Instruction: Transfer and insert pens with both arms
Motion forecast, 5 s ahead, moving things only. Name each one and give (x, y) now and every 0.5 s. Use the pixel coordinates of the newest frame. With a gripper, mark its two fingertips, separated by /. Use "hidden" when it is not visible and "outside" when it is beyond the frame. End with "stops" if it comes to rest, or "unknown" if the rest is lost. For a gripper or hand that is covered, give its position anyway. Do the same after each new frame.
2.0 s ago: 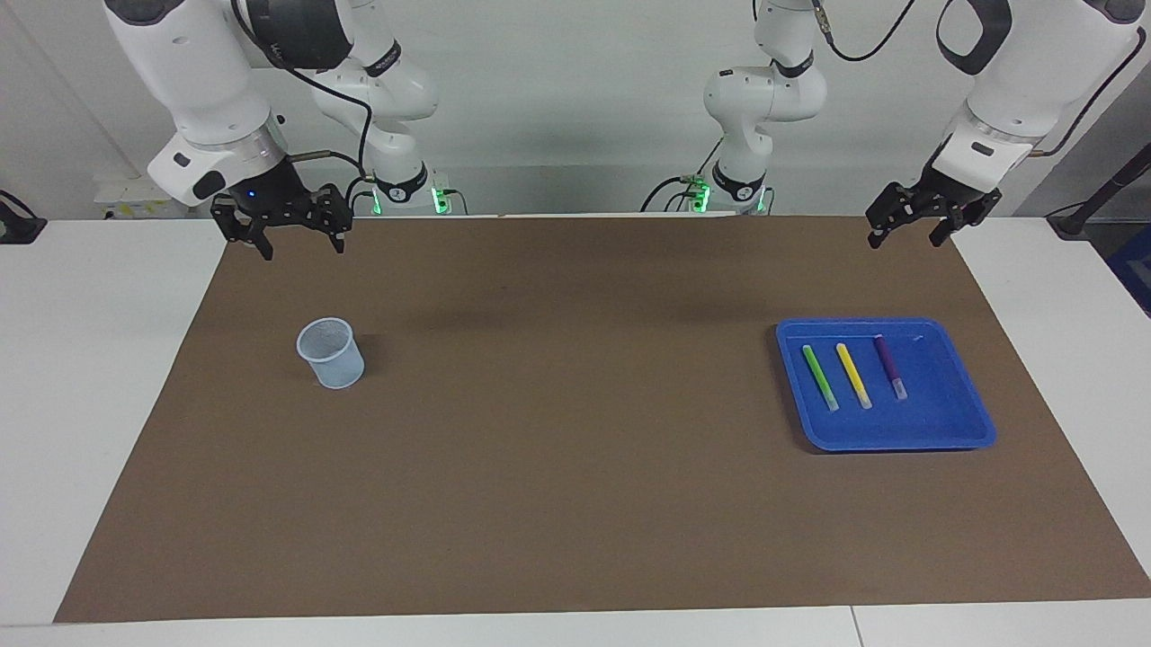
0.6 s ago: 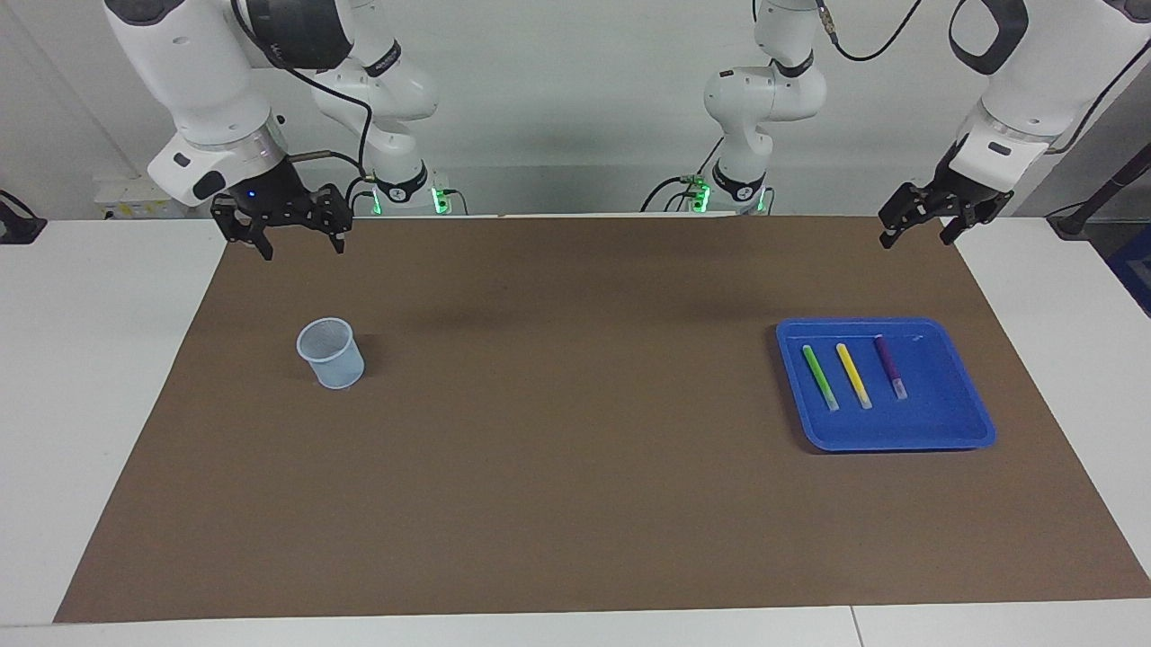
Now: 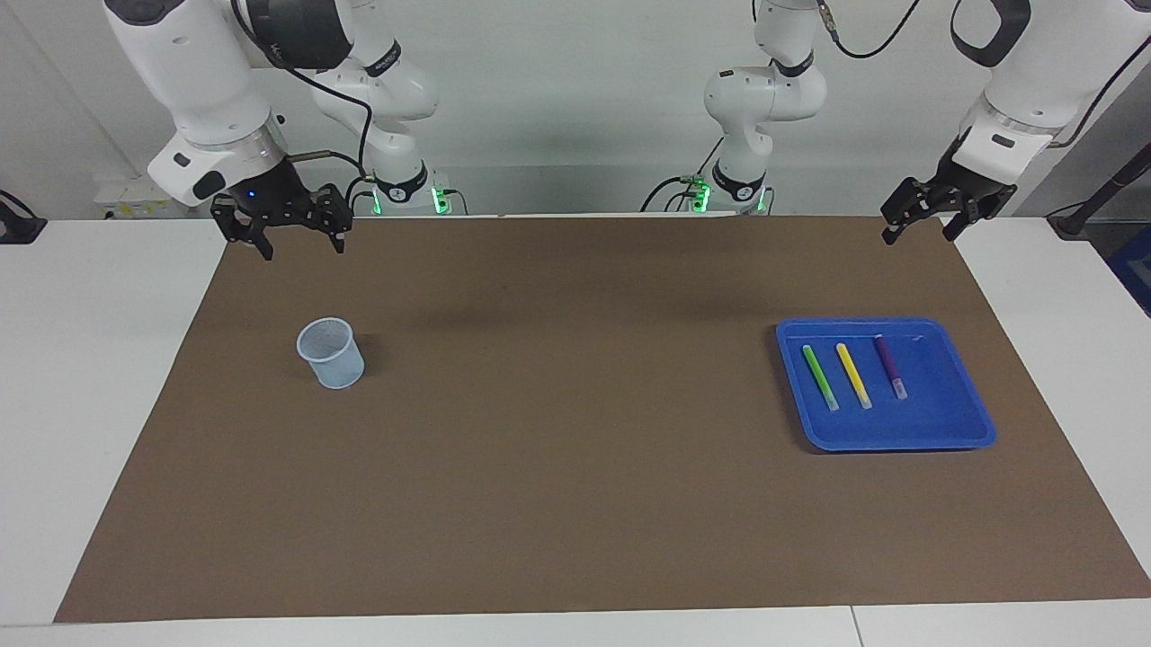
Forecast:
robot's left gripper: (891, 238)/(948, 234) (883, 256)/(936, 251) (864, 281)/(915, 276) (843, 316)/(893, 312) (831, 347)/(878, 343) (821, 365)/(867, 361) (808, 381)/(854, 377) (809, 390)/(848, 386) (823, 393)/(834, 391) (824, 392)/(832, 391) (826, 382)/(834, 380)
robot's right gripper: (272, 255)/(338, 249) (272, 255)/(338, 249) (272, 255)/(338, 249) (272, 255)/(338, 249) (272, 255)/(338, 249) (272, 255)/(338, 249) (272, 255)/(338, 249) (272, 255)/(338, 249) (274, 255)/(340, 249) (287, 251)/(354, 243) (317, 256)/(382, 244)

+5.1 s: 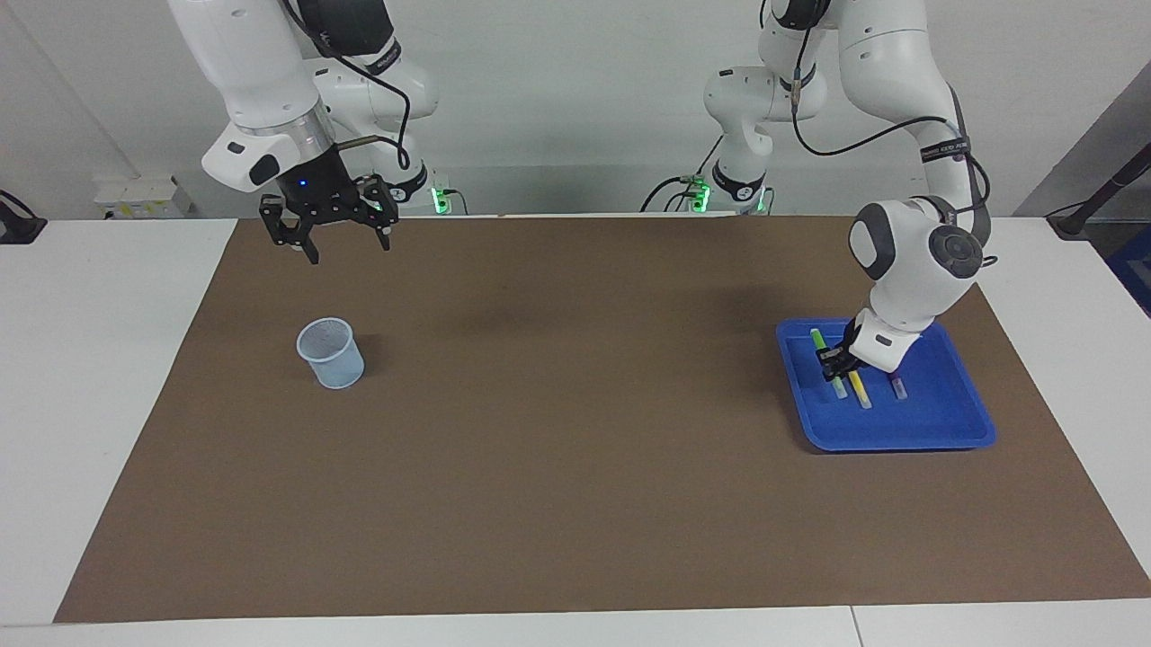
green pen: (829, 363) (825, 341) (795, 325) (756, 297) (728, 266) (705, 257) stops
robot's left gripper: (828, 379)/(836, 377) (831, 359)/(838, 355) (803, 344)/(806, 338) (764, 316)/(765, 308) (740, 275)/(739, 268) (715, 273)/(714, 265) stops
robot's right gripper: (319, 259)/(384, 247) (390, 269)/(446, 255) (491, 259)/(535, 257) (567, 261)/(603, 263) (636, 249)/(670, 250) (676, 231)/(713, 228) (678, 236)/(711, 234) (688, 240)/(706, 239) (683, 249)/(700, 248) stops

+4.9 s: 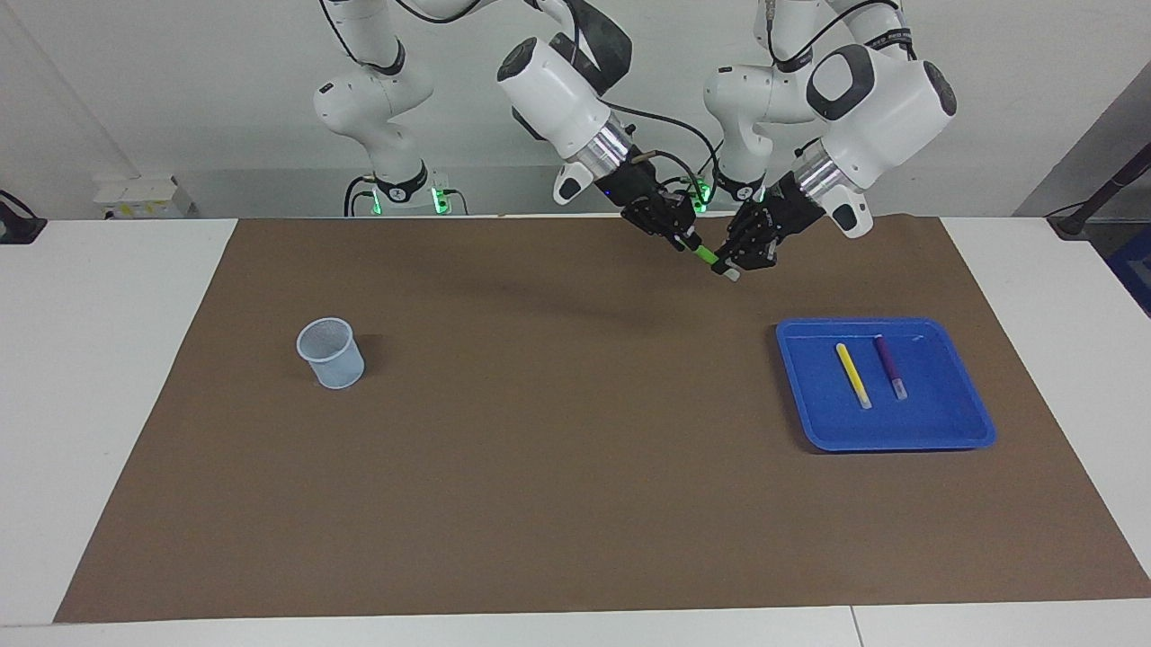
green pen: (707, 257) (705, 258) (684, 263) (607, 276) (497, 284) (402, 285) (340, 308) (331, 336) (334, 359) stops
robot's left gripper: (717, 271)/(716, 263) (716, 271)/(715, 263) (720, 279)/(715, 249) (728, 276)/(734, 247) (782, 261)/(809, 250) (812, 254)/(858, 257) (841, 257)/(892, 263) (859, 281)/(908, 284) (869, 317)/(913, 319) (859, 349)/(903, 350) (850, 370)/(893, 371)
robot's right gripper: (686, 248)/(699, 248) (689, 248)/(696, 248) (672, 259)/(680, 258) (600, 276)/(610, 274) (478, 291)/(487, 286) (354, 291)/(362, 285) (313, 323)/(321, 316) (336, 326)/(345, 320) (330, 328)/(366, 304) (329, 295)/(377, 262) (352, 282)/(403, 256)

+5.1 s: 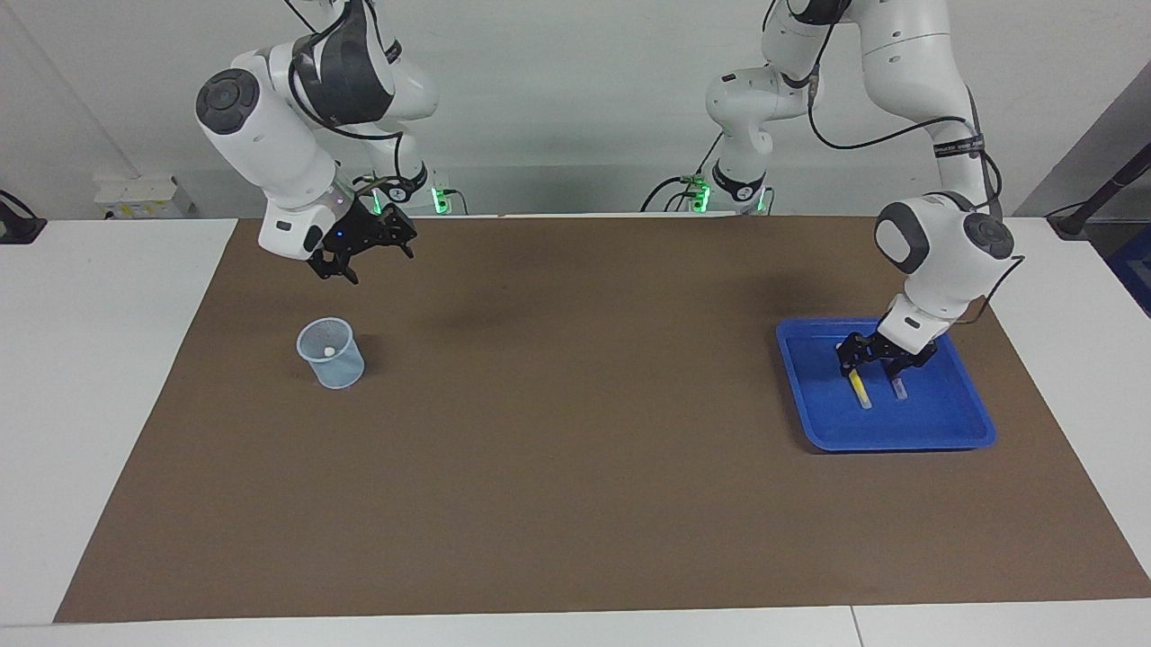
yellow pen: (854, 376) (854, 376) (855, 376) (858, 376) (857, 372) (855, 362) (839, 338) (802, 309) (759, 285) (720, 264) (690, 248)
robot's left gripper: (847, 373)/(890, 374) (841, 379)/(879, 380) (846, 381)/(871, 382) (856, 383)/(864, 383) (854, 380)/(861, 380) (850, 364)/(858, 363) (833, 339)/(839, 336) (804, 320)/(807, 316) (763, 294)/(764, 289) (723, 275)/(721, 269) (689, 255)/(686, 248)
robot's right gripper: (357, 280)/(408, 256) (391, 270)/(441, 251) (405, 268)/(455, 250) (411, 266)/(462, 250) (414, 267)/(466, 251) (414, 267)/(466, 251) (428, 264)/(479, 251) (455, 261)/(505, 252) (536, 254)/(581, 249) (595, 240)/(635, 236) (629, 235)/(668, 230)

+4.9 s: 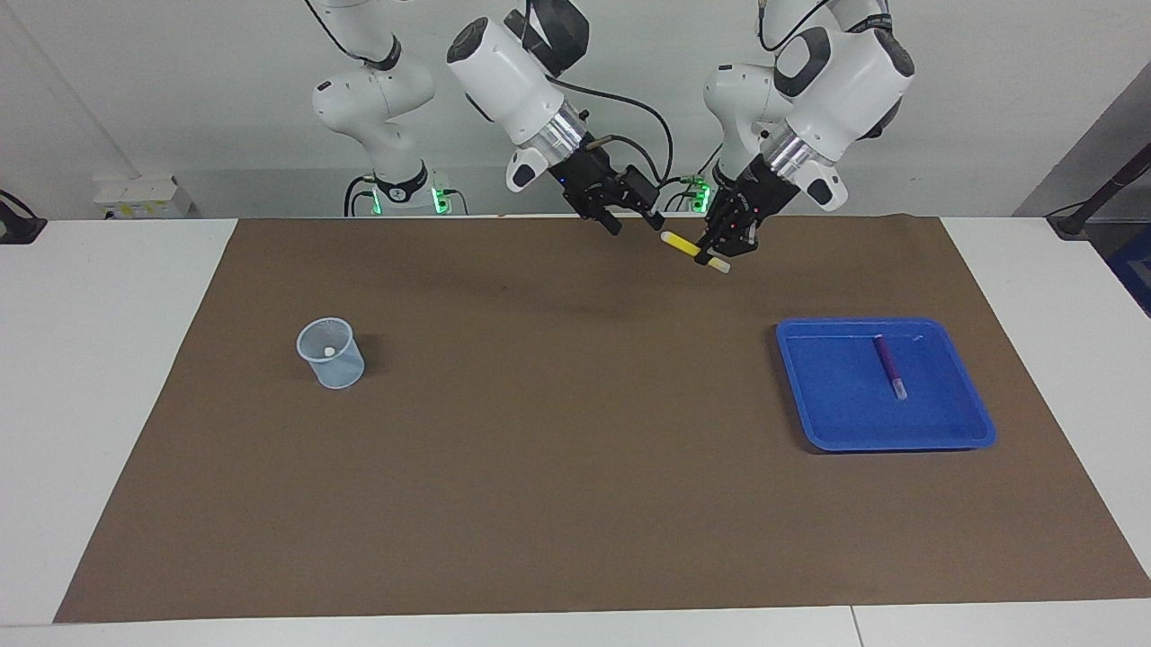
yellow pen: (694, 252) (676, 237) (676, 237) (676, 237) (676, 237) (676, 237) (672, 237) (621, 247) (526, 268) (406, 275) (346, 300)
robot's left gripper: (697, 260)/(695, 253) (681, 248)/(678, 242) (681, 248)/(678, 242) (681, 248)/(678, 242) (681, 248)/(678, 242) (683, 248)/(680, 242) (682, 249)/(678, 238) (683, 251)/(677, 234) (705, 246)/(707, 235) (757, 243)/(769, 237) (818, 238)/(835, 237)
robot's right gripper: (622, 233)/(661, 228) (657, 243)/(694, 240) (658, 238)/(694, 236) (660, 225)/(685, 224) (652, 234)/(675, 232) (659, 234)/(668, 234) (659, 234)/(668, 234) (621, 250)/(630, 249) (526, 271)/(536, 268) (400, 282)/(409, 275) (336, 309)/(344, 302)

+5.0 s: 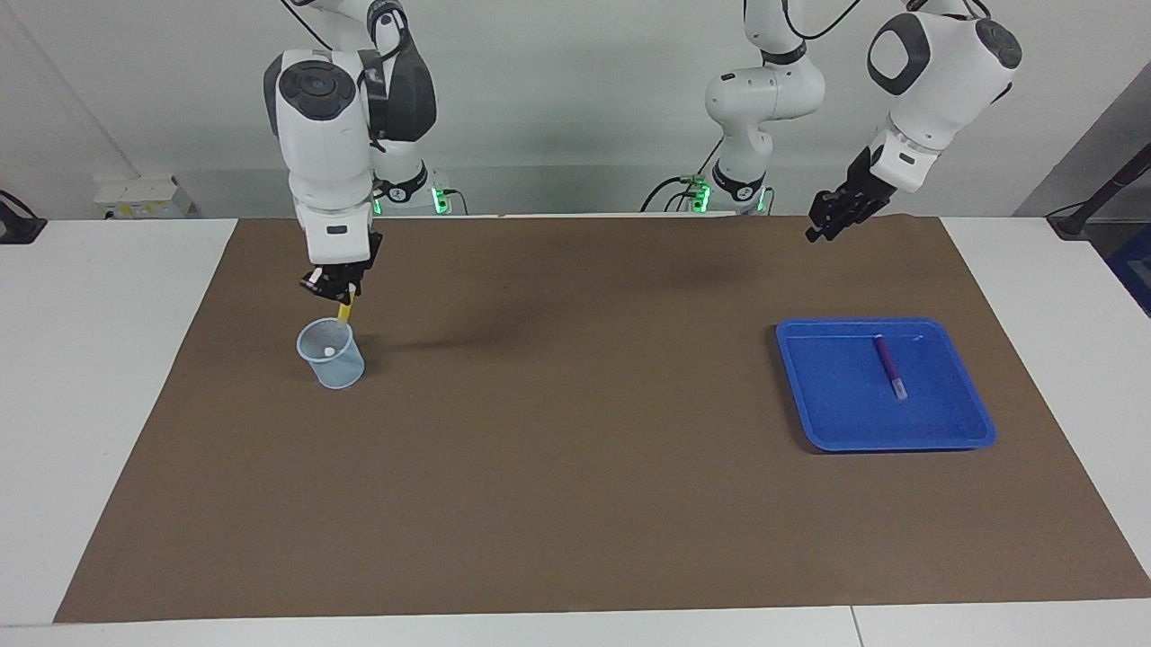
yellow pen: (347, 298) (329, 320) (335, 322) (338, 329) (342, 332) (340, 351) (338, 360) stops
purple pen: (890, 367) (890, 367) (890, 367) (890, 367) (890, 367) (890, 367) (890, 367) (887, 364) (881, 354) (857, 337) (816, 313)
robot's left gripper: (815, 238)/(831, 237) (860, 246)/(879, 246) (870, 284)/(892, 284) (881, 327)/(904, 326) (883, 356)/(907, 355) (885, 373)/(908, 371) (885, 382)/(906, 380) (892, 382)/(900, 382) (888, 372)/(896, 371) (858, 353)/(864, 350) (827, 330)/(831, 325)
robot's right gripper: (340, 306)/(348, 299) (329, 317)/(337, 310) (331, 319)/(340, 312) (333, 329)/(341, 322) (340, 336)/(348, 329) (331, 344)/(356, 323) (329, 325)/(355, 302) (361, 295)/(387, 269) (413, 282)/(459, 250) (448, 273)/(498, 254) (474, 260)/(522, 251)

